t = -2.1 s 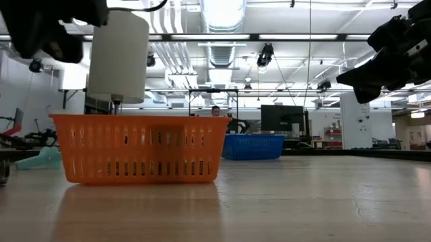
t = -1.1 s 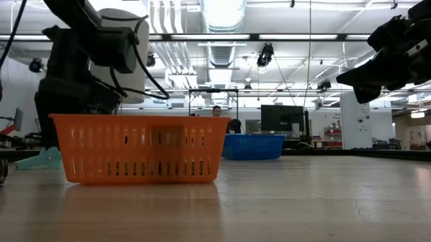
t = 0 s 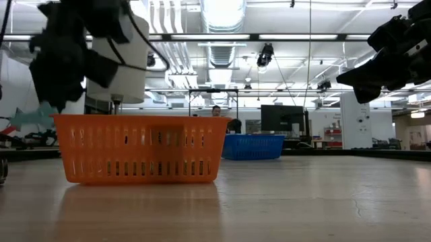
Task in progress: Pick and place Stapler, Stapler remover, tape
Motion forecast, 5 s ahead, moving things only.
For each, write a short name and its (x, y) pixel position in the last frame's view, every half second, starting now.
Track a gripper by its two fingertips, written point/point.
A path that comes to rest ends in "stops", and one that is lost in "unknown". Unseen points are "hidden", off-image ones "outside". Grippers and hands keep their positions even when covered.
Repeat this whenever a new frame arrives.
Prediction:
teal stapler: (36, 118) (1, 59) hidden hidden hidden hidden hidden hidden hidden hidden hidden
robot's left gripper: (55, 122)/(54, 119) (0, 75)/outside outside outside outside (53, 38)/(37, 3) (48, 87)/(29, 59) (3, 158)/outside outside outside outside

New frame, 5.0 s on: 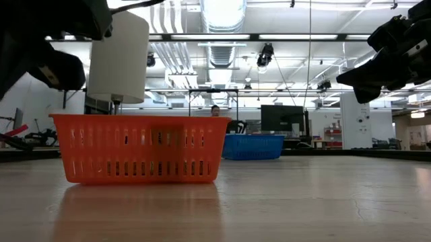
black staple remover: hidden hidden hidden hidden hidden hidden (56, 165) (71, 198) stops
robot's left gripper: outside outside outside outside outside outside outside outside (79, 64)/(122, 24) (58, 106)/(129, 62) (41, 191)/(118, 154)

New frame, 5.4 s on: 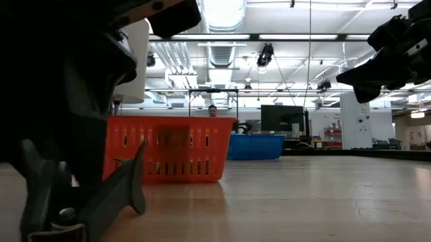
black staple remover: (76, 198) (59, 176) (32, 205) (32, 205) (32, 205) (32, 205) (31, 204) (35, 200) (34, 187) (28, 168) (14, 162)
robot's left gripper: (71, 183)/(97, 172) (80, 174)/(80, 174) (69, 141)/(77, 137) outside/(57, 48) outside/(19, 84) outside/(18, 153) outside/(41, 174) (34, 182)/(36, 181) (41, 171)/(44, 170) (47, 135)/(47, 134) (34, 136)/(34, 136)

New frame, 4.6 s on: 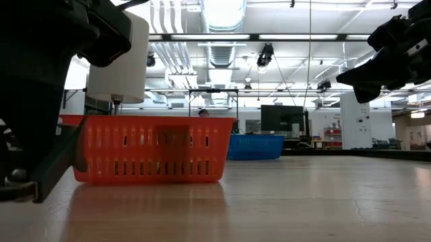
black staple remover: (27, 164) (11, 162) (4, 137) hidden hidden hidden hidden hidden hidden hidden hidden
robot's left gripper: (49, 133)/(50, 133) (23, 136)/(23, 135) outside outside outside outside outside (42, 52)/(45, 47) (169, 50)/(169, 50) (143, 47)/(143, 47) (115, 50)/(115, 50)

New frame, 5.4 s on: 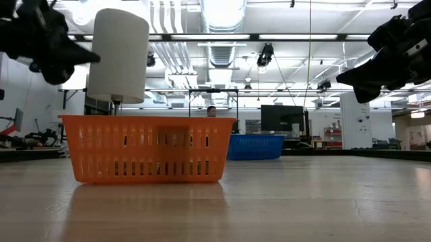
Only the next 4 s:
robot's left gripper: (97, 60)/(97, 60) (94, 94)/(94, 93) stops

